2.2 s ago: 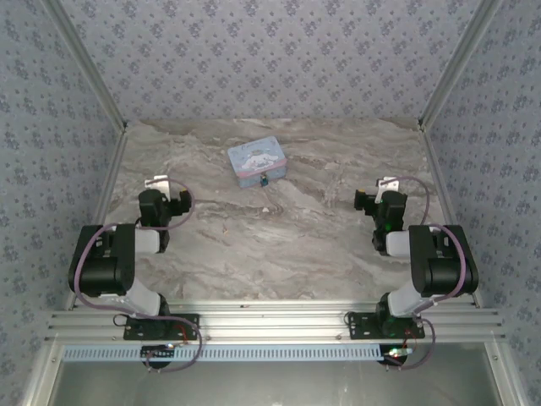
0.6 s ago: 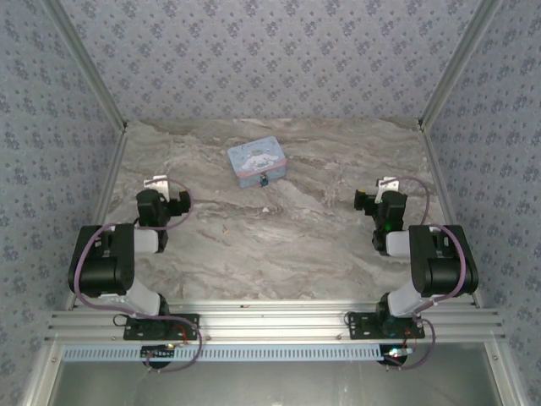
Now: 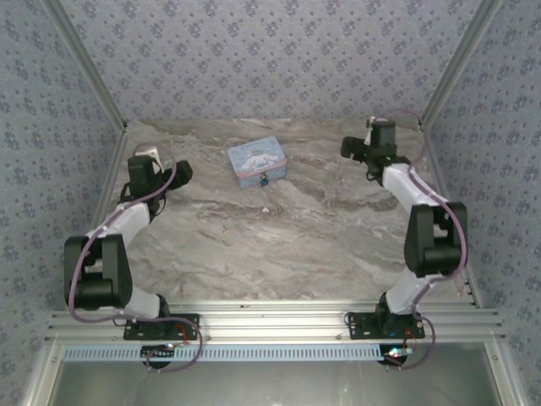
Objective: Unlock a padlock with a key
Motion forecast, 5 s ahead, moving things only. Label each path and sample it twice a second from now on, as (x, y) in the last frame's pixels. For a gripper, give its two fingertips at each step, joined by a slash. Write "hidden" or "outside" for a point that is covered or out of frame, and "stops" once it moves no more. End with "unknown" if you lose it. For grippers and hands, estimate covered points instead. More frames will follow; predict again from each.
light blue tin box: (257, 162) (265, 167) (272, 172) (284, 198) (286, 204) (283, 199) (280, 194) stops
small blue padlock: (264, 180) (269, 186) (274, 191) (280, 220) (281, 226) (279, 221) (277, 215) (277, 215) hidden hidden (277, 215)
robot's left gripper: (167, 173)/(187, 165) (223, 168)/(234, 159) (245, 171)/(254, 166) (260, 198)/(271, 195) (246, 206)/(259, 203) (259, 218)/(269, 216) (233, 211)/(245, 208) (210, 226)/(223, 223) (217, 235)/(227, 233) (226, 229)/(233, 229) (225, 229)/(226, 229)
robot's right gripper: (348, 143)/(374, 147) (278, 149)/(299, 150) (284, 160)/(299, 162) (294, 202)/(314, 202) (305, 216)/(326, 219) (299, 210)/(313, 213) (302, 205)/(319, 207) (289, 234)/(306, 235) (278, 238)/(295, 237) (278, 238)/(295, 238) (283, 231)/(300, 231)

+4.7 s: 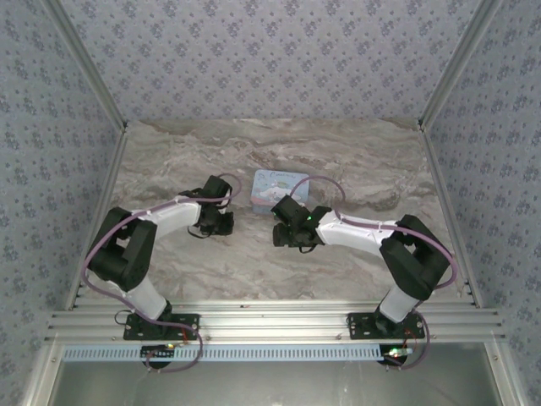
small metal key: hidden hidden (256, 222) (265, 229) (270, 235) (272, 235) (276, 227) (287, 217) stops
robot's left gripper: (226, 230)/(229, 230) (229, 224)/(229, 224) (254, 223)/(254, 223) (266, 232)/(266, 233) (267, 236)/(267, 236) (268, 236)/(268, 237) (269, 234)/(269, 234) (261, 222)/(267, 234) (273, 209)/(280, 223) (281, 214)/(286, 229) (286, 213)/(290, 225)
robot's right gripper: (278, 238)/(296, 238) (291, 221)/(308, 223) (293, 210)/(308, 214) (280, 218)/(292, 220) (270, 222)/(281, 223) (266, 226)/(273, 227) (268, 223)/(268, 223) (288, 207)/(288, 207) (286, 211)/(286, 211) (288, 211)/(288, 211) (291, 213)/(291, 213)

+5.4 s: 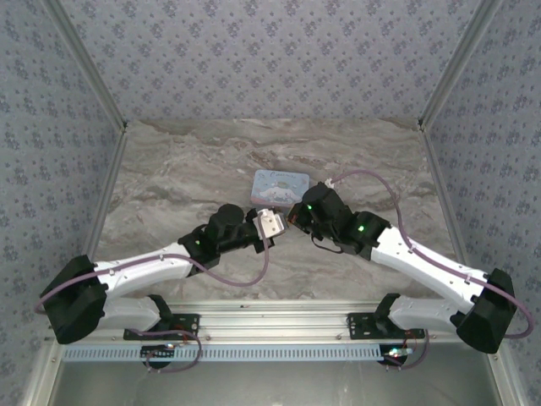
small metal key: (287, 221) (273, 209) (262, 200) (264, 199) (268, 203) (268, 200) (266, 196) (266, 193) stops
robot's left gripper: (288, 221)/(288, 222) (273, 208)/(273, 208) (255, 197)/(255, 197) (262, 200)/(262, 200) (267, 205)/(267, 205) (261, 200)/(263, 205) (254, 194)/(257, 197) (261, 190)/(262, 193) (265, 192)/(266, 195) (267, 197)/(267, 198) (267, 189)/(269, 191)
robot's right gripper: (291, 212)/(291, 212) (299, 198)/(312, 206) (291, 194)/(298, 194) (272, 200)/(276, 197) (268, 196)/(270, 195) (272, 196)/(272, 196) (264, 187)/(264, 187) (267, 182)/(267, 182) stops

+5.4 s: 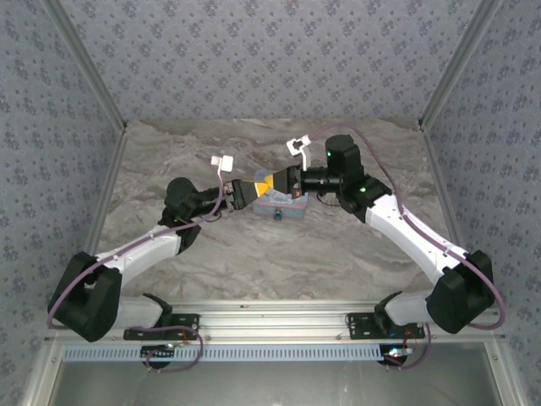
small metal key: (270, 189) (269, 189) (268, 189) (268, 188) (269, 188) (267, 190) (254, 206) (243, 236) (240, 238) stops
robot's left gripper: (267, 185)/(267, 186) (266, 184)/(266, 184) (266, 184)/(266, 185) (267, 186)/(267, 186) (267, 186)/(267, 186) (267, 189)/(267, 189) (249, 208)/(249, 208) (241, 237)/(241, 237) (236, 240)/(237, 241) stops
robot's right gripper: (266, 179)/(266, 179) (267, 179)/(267, 179) (267, 177)/(267, 177) (267, 177)/(267, 177) (268, 177)/(268, 177) (267, 178)/(269, 177) (282, 190)/(295, 192) (273, 218)/(286, 220) (272, 213)/(284, 215) stops

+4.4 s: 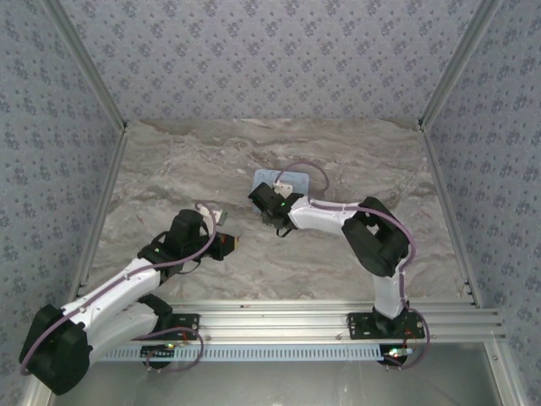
small metal key: (240, 238) (239, 240) (239, 244) (246, 243) (255, 240) (262, 227) (265, 223) (267, 221) (270, 220) (272, 223) (274, 223)
robot's left gripper: (236, 240)/(237, 240) (236, 244)/(236, 244) (236, 243)/(236, 243) (242, 248)/(242, 248) (253, 243)/(253, 243) (260, 227)/(260, 227) (263, 226)/(263, 226) (265, 224)/(265, 224) (269, 224)/(269, 224) (271, 227)/(271, 227) (272, 228)/(272, 228)
robot's right gripper: (271, 213)/(281, 214) (273, 212)/(282, 213) (271, 213)/(277, 213) (267, 215)/(272, 215) (265, 217)/(270, 218) (270, 220)/(275, 222) (274, 214)/(278, 216) stops

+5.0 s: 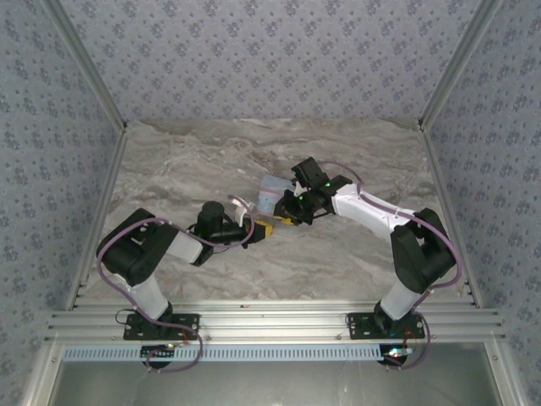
robot's left gripper: (273, 228)/(273, 228) (272, 224)/(272, 224) (274, 224)/(274, 224) (275, 222)/(276, 223) (278, 221)/(278, 221) (279, 220)/(279, 220) (278, 222)/(278, 222) (278, 219)/(278, 219) (279, 214)/(279, 214) (273, 221)/(273, 221) (270, 227)/(270, 227)

